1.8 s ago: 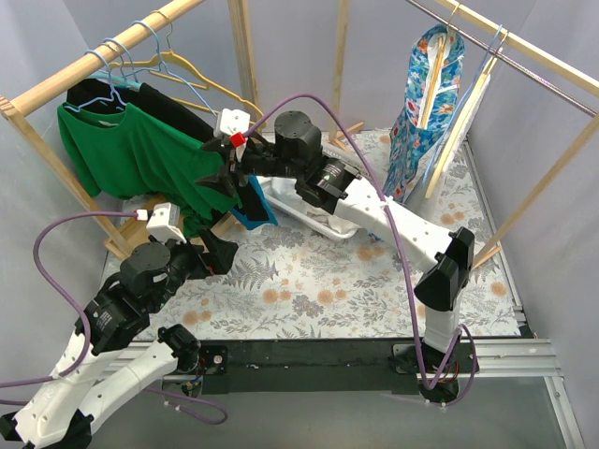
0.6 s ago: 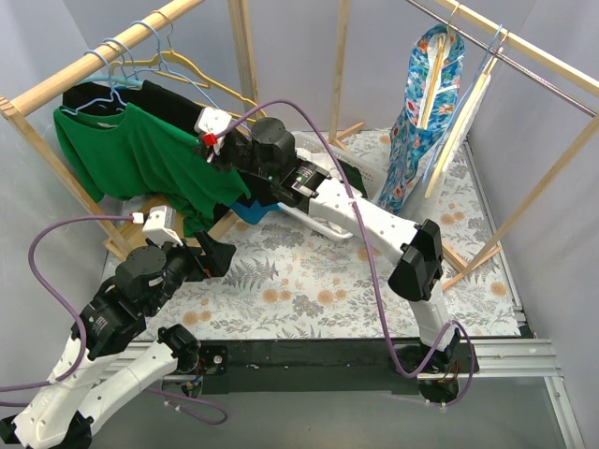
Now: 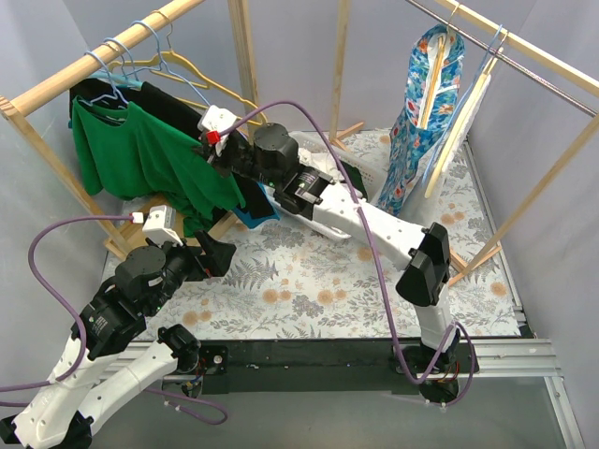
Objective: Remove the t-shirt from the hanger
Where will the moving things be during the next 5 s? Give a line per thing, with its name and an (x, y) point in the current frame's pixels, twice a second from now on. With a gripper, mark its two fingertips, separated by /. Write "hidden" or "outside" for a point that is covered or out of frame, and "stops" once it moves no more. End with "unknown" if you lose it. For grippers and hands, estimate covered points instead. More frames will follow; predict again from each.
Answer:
green t-shirt: (153, 161) (174, 161) (183, 162) (206, 170) (256, 192) (296, 237) (310, 272) (311, 278) (311, 279) (309, 276) (305, 269)
light blue wire hanger: (135, 115) (149, 107) (155, 105) (176, 108) (228, 121) (262, 176) (278, 227) (276, 237) (275, 240) (274, 240) (270, 237)
robot's left gripper: (201, 248)/(234, 245) (201, 248)/(234, 245) (200, 248)/(232, 245) (197, 247)/(230, 244) (186, 229)/(220, 228) (183, 222)/(219, 223) (213, 223)/(241, 233) (234, 226)/(255, 242) (239, 224)/(257, 238) (233, 223)/(254, 240) (255, 241)/(257, 243)
robot's right gripper: (192, 145)/(193, 144) (192, 122)/(193, 121) (189, 107)/(190, 106) (224, 145)/(225, 143) (302, 165)/(303, 163) (328, 192)/(329, 190) (326, 238)/(326, 236) (324, 244)/(325, 242) (324, 246)/(325, 244) stops

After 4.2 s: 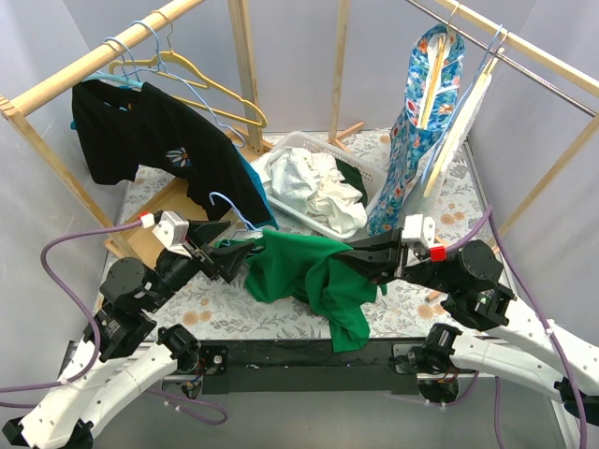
green t-shirt: (311, 280) (307, 273) (303, 266) (300, 259) (292, 270) (285, 280) (282, 282) (281, 281) (283, 276) (280, 277) (276, 281)
light blue wire hanger: (275, 241) (272, 239) (269, 236) (266, 233) (261, 248) (255, 259) (247, 263) (241, 266) (234, 269) (225, 268) (220, 268)
robot's left gripper: (231, 222)/(253, 241) (245, 228)/(255, 238) (253, 240)/(255, 242) (238, 226)/(240, 229) (243, 239)/(244, 241) (241, 255)/(242, 257) (232, 257)/(234, 259) (227, 261)/(229, 263) (216, 265)/(218, 268) (200, 266)/(202, 269) (204, 267)/(206, 269)
robot's right gripper: (327, 248)/(328, 246) (326, 255)/(326, 253) (325, 242)/(326, 241) (330, 241)/(350, 216) (345, 223)/(367, 204) (330, 228)/(350, 209) (336, 240)/(357, 217) (335, 227)/(335, 227) (371, 202)/(371, 202) (383, 201)/(386, 200) (333, 218)/(354, 194)

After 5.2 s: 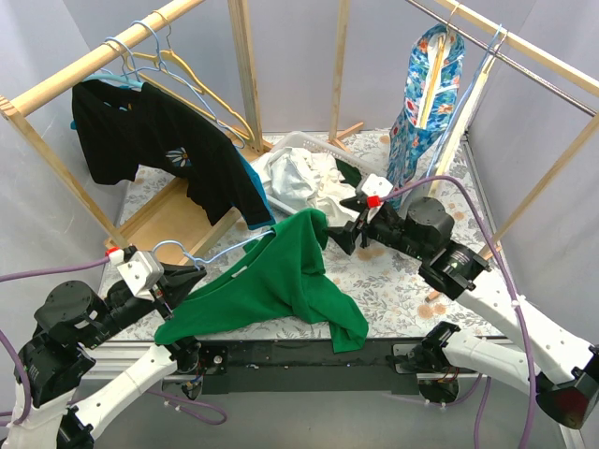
green t-shirt: (274, 284) (277, 288) (279, 282) (281, 281) (283, 294) (282, 298) (280, 298) (280, 297) (278, 297) (278, 294) (281, 288)
light blue wire hanger: (220, 268) (223, 269) (226, 263) (229, 256) (275, 240) (278, 241) (270, 257) (271, 264) (268, 264) (270, 257) (278, 233)
robot's left gripper: (205, 268)/(207, 270) (209, 271)/(210, 274) (212, 271)/(213, 273) (209, 269)/(211, 271) (258, 242)/(259, 244) (261, 242)/(262, 244) (249, 258)/(251, 261) (250, 264)/(251, 266) (249, 264)/(250, 266) (227, 236)/(248, 267) (207, 230)/(236, 246)
robot's right gripper: (323, 227)/(339, 202) (314, 221)/(324, 204) (338, 193)/(338, 193) (345, 195)/(345, 195) (337, 222)/(344, 216) (333, 246)/(342, 222) (326, 255)/(333, 221) (331, 257)/(335, 223) (326, 254)/(326, 254) (334, 248)/(334, 248) (342, 245)/(342, 245)

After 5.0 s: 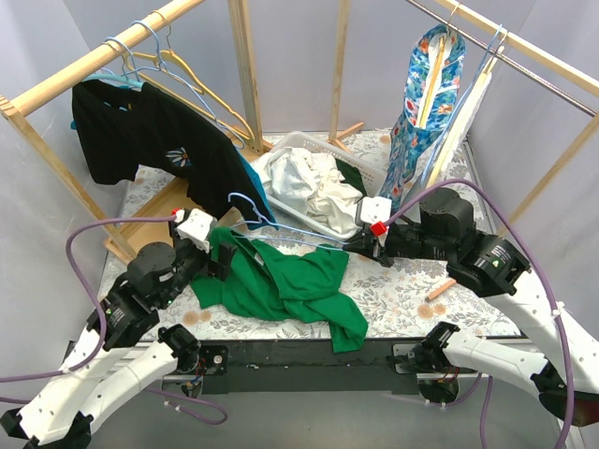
light blue wire hanger: (279, 231) (288, 226) (274, 202) (236, 172) (159, 120) (121, 111) (114, 123) (118, 123) (122, 124) stops
robot's left gripper: (207, 231)/(235, 245) (204, 231)/(218, 235) (205, 230)/(206, 230) (194, 231)/(203, 232) (183, 230)/(215, 235) (178, 231)/(218, 238) (180, 234)/(219, 241) (183, 233)/(222, 241) (181, 229)/(221, 237) (190, 215)/(230, 225) (192, 208)/(232, 215)
robot's right gripper: (342, 245)/(342, 245) (358, 243)/(358, 243) (372, 240)/(372, 240) (317, 203)/(317, 203) (240, 150)/(240, 150) (193, 142)/(193, 142) (177, 151)/(177, 151) (179, 154)/(180, 152) (188, 172)/(204, 139) (259, 217)/(279, 179) (282, 274)/(297, 244)

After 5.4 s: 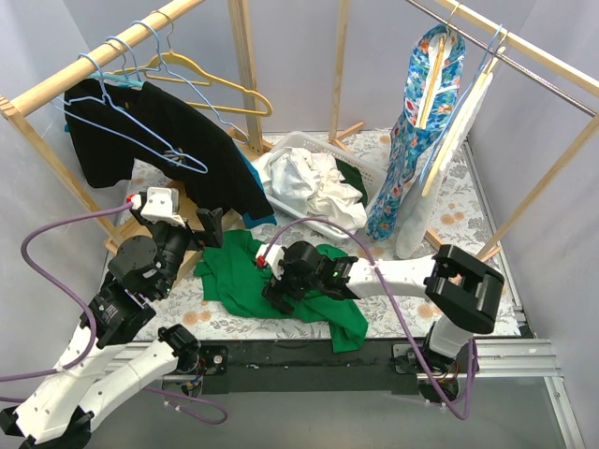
green t-shirt: (285, 287) (284, 286) (298, 262) (305, 185) (308, 138) (319, 164) (314, 176) stops
robot's left gripper: (178, 204)/(220, 208) (175, 205)/(216, 208) (171, 208)/(213, 211) (172, 209)/(214, 211) (172, 210)/(214, 212) (174, 209)/(215, 211) (173, 212)/(214, 215) (169, 213)/(211, 215) (166, 215)/(208, 216) (166, 216)/(207, 217) (163, 219)/(204, 219)
robot's right gripper: (272, 304)/(284, 276) (281, 282)/(281, 282) (306, 230)/(306, 230) (320, 136)/(320, 136) (336, 92)/(336, 92) (321, 137)/(321, 137) (319, 173)/(319, 173) (304, 173)/(324, 162) (294, 173)/(316, 160) (290, 165)/(311, 150) (238, 158)/(252, 134)

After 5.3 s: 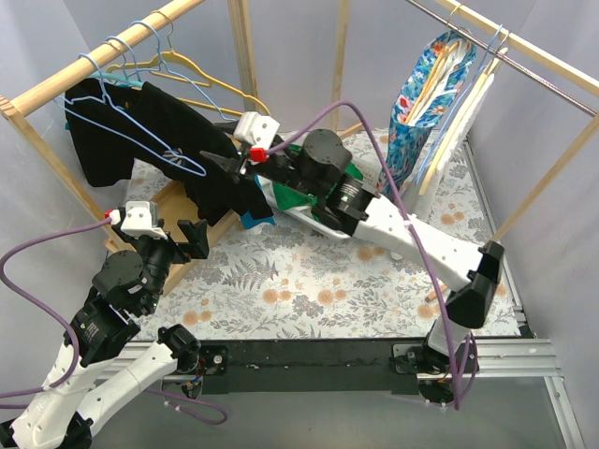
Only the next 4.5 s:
black t-shirt with daisy print: (164, 147) (164, 147) (163, 147) (159, 149) (152, 150) (156, 150) (162, 148) (173, 146) (185, 156) (209, 182)
teal plastic hanger: (139, 95) (138, 96) (137, 97) (131, 100) (127, 103) (126, 103) (134, 97) (146, 90) (155, 104) (184, 140)
robot's right gripper: (202, 150)/(214, 124) (199, 130)/(210, 108) (201, 128)/(202, 124) (197, 132)/(199, 128) (175, 157)/(183, 137) (182, 136)/(183, 134) (186, 133)/(188, 131) (192, 124)/(194, 122) (199, 122)/(202, 119) (245, 170)/(247, 168)

